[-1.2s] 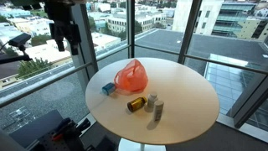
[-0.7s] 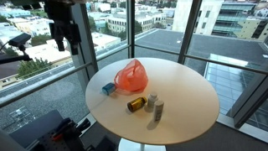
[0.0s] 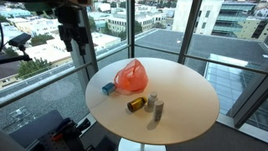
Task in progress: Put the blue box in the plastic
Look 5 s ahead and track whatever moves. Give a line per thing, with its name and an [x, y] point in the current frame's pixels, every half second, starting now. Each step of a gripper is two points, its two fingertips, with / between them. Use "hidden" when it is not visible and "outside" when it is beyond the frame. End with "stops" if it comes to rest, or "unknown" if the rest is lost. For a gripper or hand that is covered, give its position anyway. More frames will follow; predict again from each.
small blue box: [109, 89] [109, 89] [109, 89] [109, 89] [109, 89] [109, 89] [109, 89] [109, 89] [109, 89] [106, 88] [104, 82]
gripper: [82, 56]/[71, 52] [93, 58]/[82, 55] [104, 68]/[94, 64] [109, 78]/[100, 74] [109, 80]/[100, 76] [111, 84]/[102, 80] [113, 86]/[104, 82] [113, 90]/[105, 85] [111, 92]/[105, 88] [109, 91]/[103, 88] [105, 86]/[99, 83]

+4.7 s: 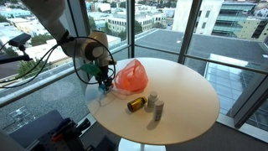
small blue box: [105, 87] [104, 79] [110, 73] [117, 74] [124, 76] [130, 78] [128, 81] [127, 83] [127, 86] stops
gripper: [107, 91]/[101, 87] [106, 83]/[100, 80] [112, 76]/[106, 73] [121, 74]/[115, 71] [127, 77]/[123, 73] [130, 82]/[126, 77] [129, 85]/[125, 80] [130, 85]/[123, 79] [127, 84]/[121, 78] [122, 78]/[114, 73] [117, 69]/[109, 65]

